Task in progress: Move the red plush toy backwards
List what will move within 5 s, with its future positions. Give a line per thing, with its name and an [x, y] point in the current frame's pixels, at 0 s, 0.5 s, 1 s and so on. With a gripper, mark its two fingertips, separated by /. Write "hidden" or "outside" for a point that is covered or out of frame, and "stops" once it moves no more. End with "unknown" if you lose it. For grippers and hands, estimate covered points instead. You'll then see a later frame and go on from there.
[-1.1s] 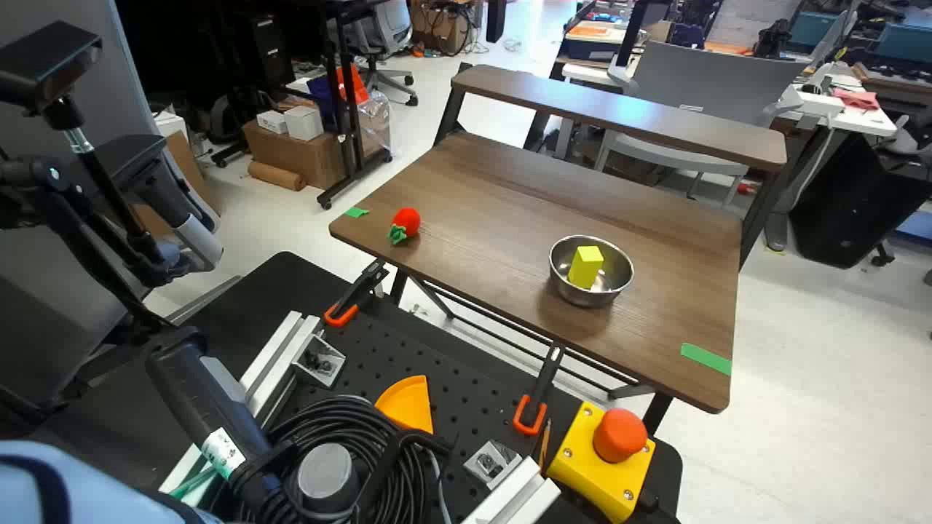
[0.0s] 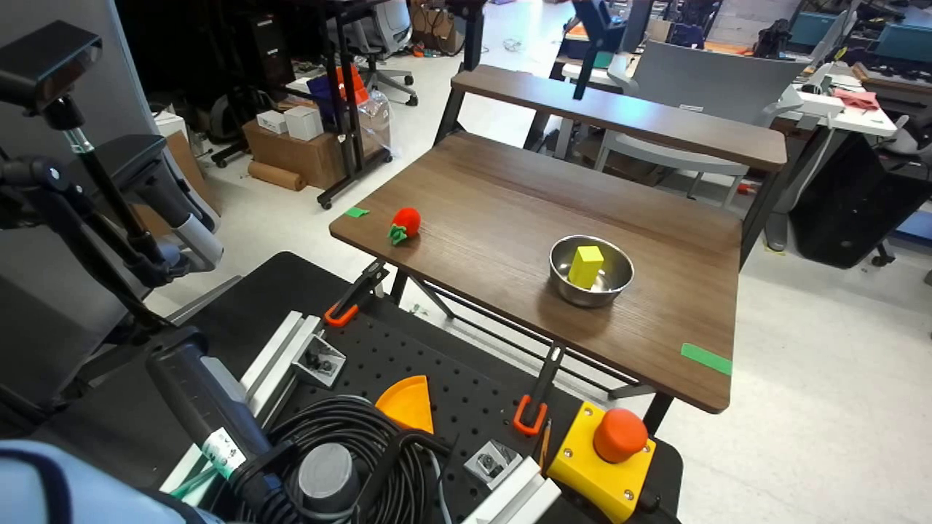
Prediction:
red plush strawberry toy: [405, 226] [405, 226] [405, 226] [405, 226] [405, 226] [399, 223] [398, 211] [453, 192] [517, 171] [567, 160] [560, 190]
gripper: [579, 93]/[480, 69] [471, 159]/[404, 141] [438, 200]/[384, 183] [438, 212]/[392, 196] [423, 231]/[380, 213] [413, 228]/[388, 217] [406, 215]/[400, 212] [433, 170]/[429, 168] [529, 129]/[525, 127] [575, 168]/[571, 166] [568, 197]/[562, 194]

